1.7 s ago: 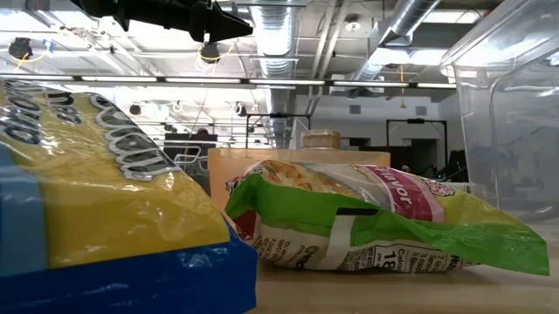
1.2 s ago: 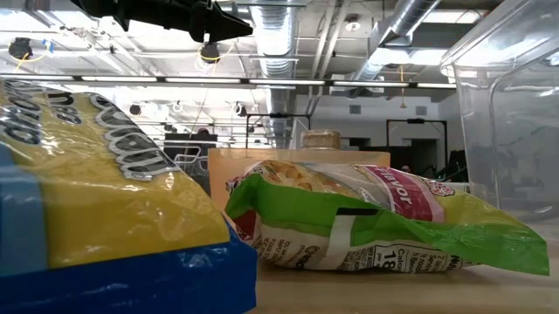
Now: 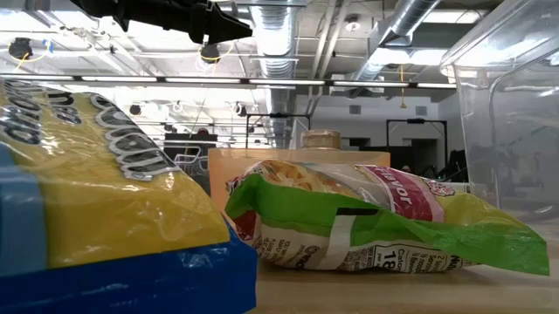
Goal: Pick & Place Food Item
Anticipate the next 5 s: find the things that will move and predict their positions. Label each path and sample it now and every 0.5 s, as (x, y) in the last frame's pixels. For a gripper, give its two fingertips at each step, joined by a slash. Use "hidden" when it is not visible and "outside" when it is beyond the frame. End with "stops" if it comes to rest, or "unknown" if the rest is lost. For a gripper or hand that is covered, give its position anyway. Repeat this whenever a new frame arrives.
robot's left gripper: (249, 28)/(251, 34) (249, 28)/(251, 34) (248, 36)/(249, 43) (247, 45)/(245, 55) (243, 53)/(242, 63) (244, 52)/(243, 63) (244, 53)/(243, 63) (244, 53)/(243, 63) (244, 52)/(243, 63) (245, 51)/(243, 61) (259, 13)/(247, 20)
robot's right gripper: outside outside outside (387, 28)/(398, 34) (406, 91)/(422, 95) (424, 145)/(442, 150) (430, 177)/(445, 177) (443, 198)/(460, 199) (451, 199)/(461, 200) (438, 165)/(449, 168) (416, 92)/(420, 100)

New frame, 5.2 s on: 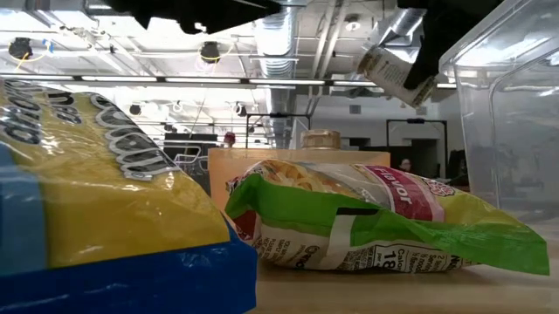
white-capped spice jar: (396, 76) (382, 57) (358, 46) (350, 48) (347, 53) (343, 58) (307, 74) (273, 98) (283, 141) (286, 162) (288, 163)
robot's left gripper: (282, 8)/(267, 14) (336, 18)/(324, 28) (339, 5)/(325, 14) (338, 8)/(327, 15) (336, 13)/(328, 18) (334, 16)/(328, 21) (296, 34)/(288, 38) (280, 78)/(276, 76) (292, 117)/(290, 113) (295, 142)/(293, 139) (297, 148)/(295, 147)
robot's right gripper: (405, 86)/(406, 89) (395, 66)/(395, 64) (371, 63)/(372, 61) (360, 58)/(361, 56) (358, 57)/(359, 55) (353, 53)/(355, 50) (366, 22)/(372, 23) (396, 36)/(409, 36) (418, 33)/(432, 34) (421, 26)/(434, 30) (419, 24)/(433, 29)

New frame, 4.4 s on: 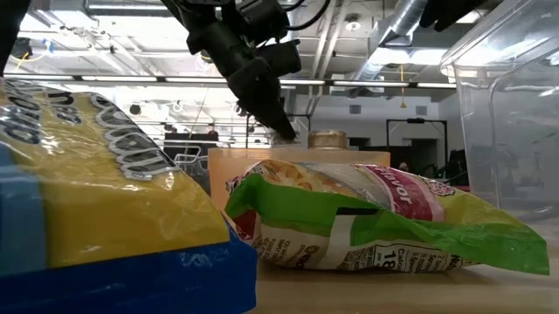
robot's left gripper: (294, 139)/(293, 136) (297, 148)/(295, 146) (304, 143)/(302, 140) (286, 84)/(280, 75) (194, 88)/(183, 74) (130, 130)/(145, 121) (107, 163)/(127, 160) (116, 182)/(135, 180) (112, 182)/(128, 180) (114, 181)/(119, 181) (122, 166)/(122, 166)
robot's right gripper: (421, 26)/(435, 30) (419, 25)/(433, 29) (421, 22)/(434, 28) (421, 20)/(434, 26) (430, 23)/(440, 27) (447, 32)/(453, 35) (456, 36)/(456, 37) stops

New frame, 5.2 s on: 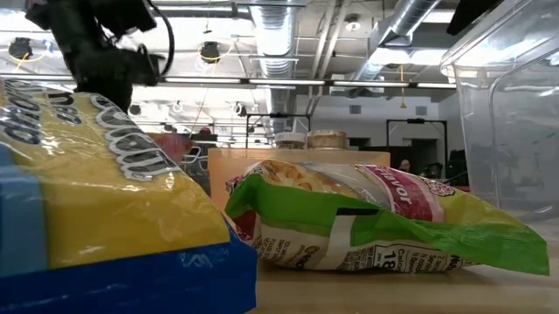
green ramen packet: (135, 164) (148, 31) (172, 10) (219, 13) (250, 11) (253, 15) (261, 18) (309, 24) (357, 30) (419, 24) (434, 37)
robot's left gripper: (130, 145)/(130, 145) (149, 26)/(149, 26) outside outside outside outside outside (259, 45)/(248, 35) outside outside outside
robot's right gripper: (449, 33)/(449, 33) (426, 20)/(426, 13) outside outside outside outside outside outside outside outside outside

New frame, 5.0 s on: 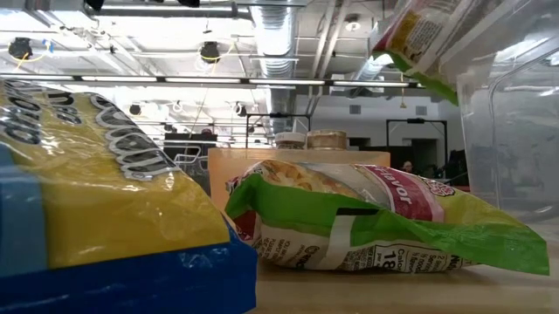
green ramen packet: (434, 37) (463, 7) (500, 4) hidden hidden hidden hidden hidden hidden hidden hidden

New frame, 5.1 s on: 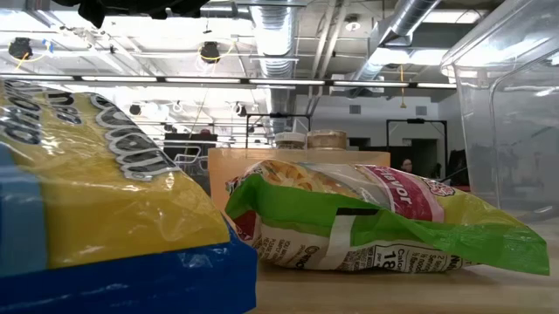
yellow and blue bag: (98, 208) (98, 208) (98, 208) (98, 208) (98, 208) (98, 208) (98, 208) (98, 204) (99, 203) (97, 203) (100, 178)
robot's left gripper: outside outside outside outside (142, 73)/(116, 35) (98, 128)/(66, 75) (71, 141)/(20, 69) (56, 112)/(12, 60) (99, 117)/(77, 87) (90, 122)/(51, 65) (42, 77)/(41, 76)

